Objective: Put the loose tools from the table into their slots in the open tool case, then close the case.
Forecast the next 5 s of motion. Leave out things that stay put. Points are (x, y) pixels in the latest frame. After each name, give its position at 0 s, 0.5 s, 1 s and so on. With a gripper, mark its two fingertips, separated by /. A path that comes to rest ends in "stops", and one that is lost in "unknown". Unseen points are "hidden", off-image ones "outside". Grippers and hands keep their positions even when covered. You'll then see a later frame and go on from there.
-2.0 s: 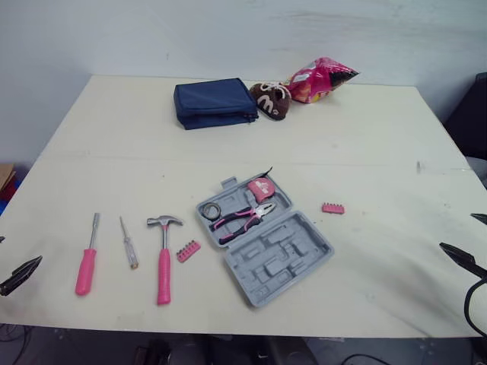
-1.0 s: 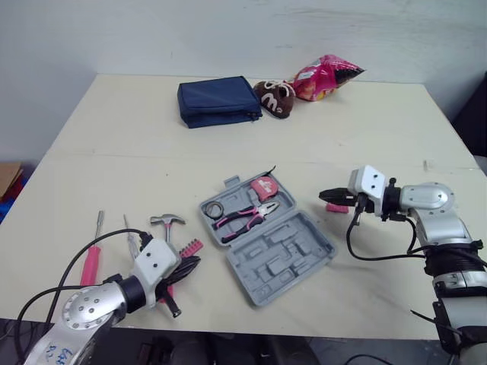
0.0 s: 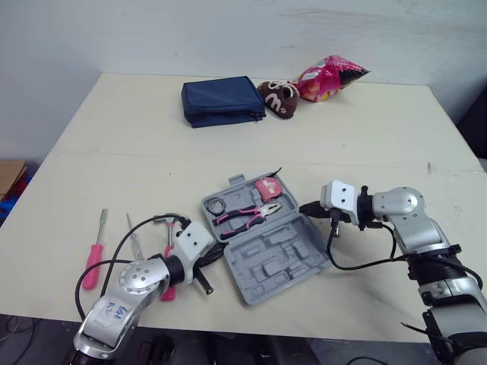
grey tool case: (266, 238) (279, 246) (282, 250) (283, 251) (278, 250) (277, 250) (277, 250) (279, 250) (282, 251) stops
clear tester screwdriver: (135, 241) (144, 236) (144, 236) (142, 237) (135, 241) (134, 242) (133, 242) (136, 241) (141, 237) (139, 235) (142, 205)
left gripper: (227, 243)/(228, 244) (235, 240)/(236, 242) (234, 235)/(235, 238) (189, 228)/(196, 235) (82, 201)/(109, 223) (79, 218)/(111, 235) (76, 236)/(113, 247) (96, 240)/(132, 247) (131, 236)/(162, 238) (138, 239)/(144, 240) (142, 207)/(148, 208)
right gripper: (298, 208)/(299, 211) (318, 229)/(319, 232) (332, 241)/(332, 244) (378, 226)/(373, 236) (447, 215)/(423, 250) (409, 207)/(390, 245) (371, 199)/(358, 241) (345, 197)/(337, 241) (327, 198)/(323, 244) (323, 196)/(320, 245) (337, 193)/(328, 241)

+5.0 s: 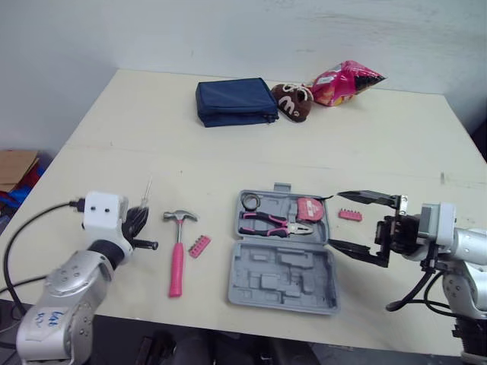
clear tester screwdriver: (142, 205) (240, 232) (274, 255) (280, 252) (279, 250) stops
left gripper: (142, 207)/(148, 208) (231, 227)/(232, 235) (259, 254)/(262, 259) (269, 250)/(271, 255) (273, 247)/(274, 252) (277, 244)/(277, 249) (281, 241)/(280, 246) (285, 238)/(283, 243) (281, 238)/(281, 242) (281, 244)/(281, 247) (280, 246)/(280, 249)
right gripper: (337, 193)/(328, 241) (368, 213)/(355, 255) (377, 228)/(364, 271) (382, 233)/(365, 277) (382, 233)/(365, 276) (383, 232)/(365, 276) (383, 232)/(365, 275) (383, 231)/(365, 275) stops

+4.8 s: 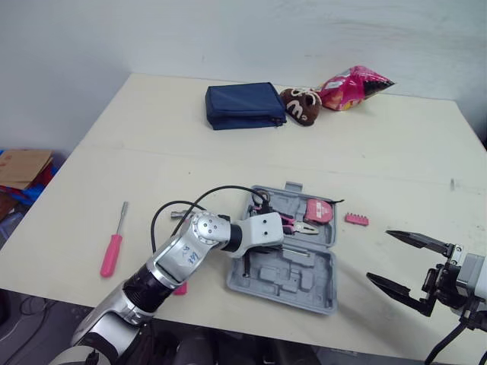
clear tester screwdriver: (278, 248) (275, 249) (275, 251) (269, 252) (267, 252) (268, 250) (270, 249) (273, 249) stops
pink-handled hammer: (183, 252) (181, 253) (181, 256) (175, 260) (173, 260) (173, 257) (176, 255) (174, 250) (172, 238) (204, 231) (260, 252)
left gripper: (282, 246)/(282, 249) (279, 247)/(279, 250) (183, 208)/(191, 231) (0, 247)/(27, 261) (32, 238)/(70, 255) (107, 248)/(143, 259) (152, 249)/(183, 261) (164, 248)/(183, 256) (164, 239)/(178, 243) (201, 228)/(207, 239) (252, 245)/(254, 259)
right gripper: (386, 232)/(367, 274) (388, 228)/(368, 270) (424, 227)/(402, 268) (470, 240)/(443, 274) (412, 216)/(394, 254) (364, 208)/(354, 252) (344, 205)/(337, 251) (345, 203)/(335, 248) (347, 201)/(335, 246) (352, 200)/(338, 245) (364, 220)/(351, 267)

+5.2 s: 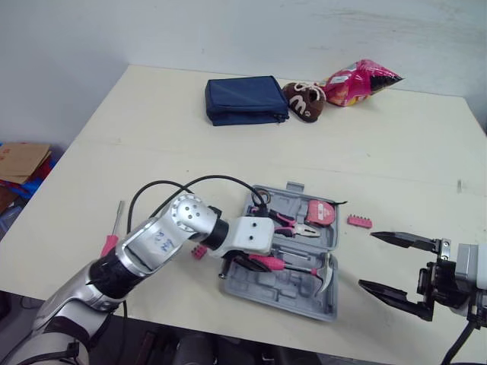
left gripper: (270, 259)/(272, 271) (272, 256)/(273, 270) (275, 254)/(275, 268) (279, 257)/(279, 267) (284, 259)/(283, 266) (287, 261)/(286, 265) (289, 263)/(288, 266) (290, 265)/(289, 269) (291, 251)/(289, 257) (206, 203)/(214, 226) (111, 187)/(132, 214)
right gripper: (370, 233)/(358, 281) (374, 246)/(361, 294) (379, 259)/(364, 306) (382, 263)/(366, 309) (385, 267)/(368, 313) (386, 268)/(368, 314) (384, 262)/(365, 308) (380, 253)/(359, 298) (381, 247)/(361, 292) (432, 247)/(405, 288) outside

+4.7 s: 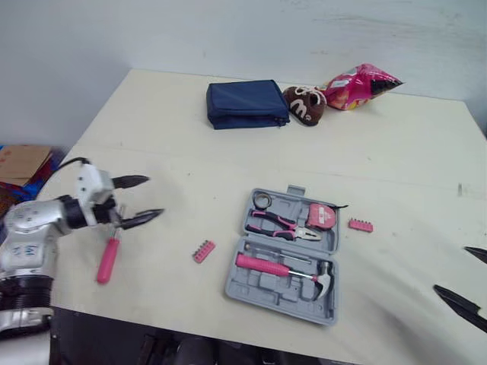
pink bit holder: (203, 251) (200, 251) (198, 251) (196, 252) (198, 250) (198, 250) (202, 248) (216, 256) (230, 263) (243, 271) (248, 271)
left gripper: (149, 179)/(164, 211) (86, 192)/(110, 217) (24, 205)/(56, 223) (42, 217)/(68, 242) (138, 231)/(165, 259) (184, 241)/(210, 263) (191, 239)/(211, 255) (207, 248)/(221, 262) (224, 257)/(231, 269) (240, 266)/(241, 277) (251, 254)/(250, 272)
right gripper: (464, 247)/(434, 286) outside outside (442, 243)/(417, 282) (371, 237)/(359, 284) (358, 233)/(346, 281) (358, 230)/(343, 277) (362, 236)/(347, 284) (366, 243)/(352, 291) (370, 249)/(356, 299) (368, 246)/(354, 295)

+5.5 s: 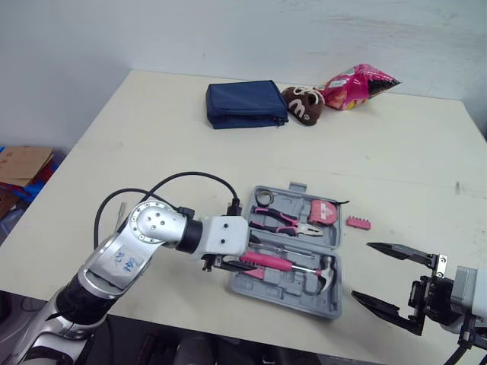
grey tool case: (290, 251) (291, 251) (291, 250) (289, 250) (289, 251) (287, 250) (282, 248) (274, 246) stops
clear tester screwdriver: (280, 249) (281, 249) (282, 249) (278, 249) (279, 250) (276, 249) (272, 248) (265, 246) stops
pink-handled hammer: (288, 265) (288, 265) (288, 264) (285, 264) (287, 266) (285, 265) (280, 264) (274, 262) stops
pink bit holder: (252, 271) (253, 270) (254, 268) (251, 270) (251, 271) (249, 271) (245, 270) (239, 270) stops
left gripper: (261, 242)/(258, 268) (256, 251)/(255, 267) (252, 261)/(252, 265) (182, 241)/(193, 253) (73, 205)/(100, 229) (57, 205)/(88, 225) (55, 203)/(87, 222) (75, 197)/(103, 221) (165, 183)/(181, 223) (198, 191)/(209, 235) (202, 195)/(212, 239)
right gripper: (366, 243)/(352, 292) (372, 250)/(357, 298) (377, 256)/(363, 303) (419, 259)/(395, 298) (485, 263)/(446, 288) (485, 263)/(464, 285) (479, 258)/(459, 277) (460, 247)/(418, 262) (403, 215)/(366, 220) (368, 211)/(338, 211) (358, 212)/(335, 212)

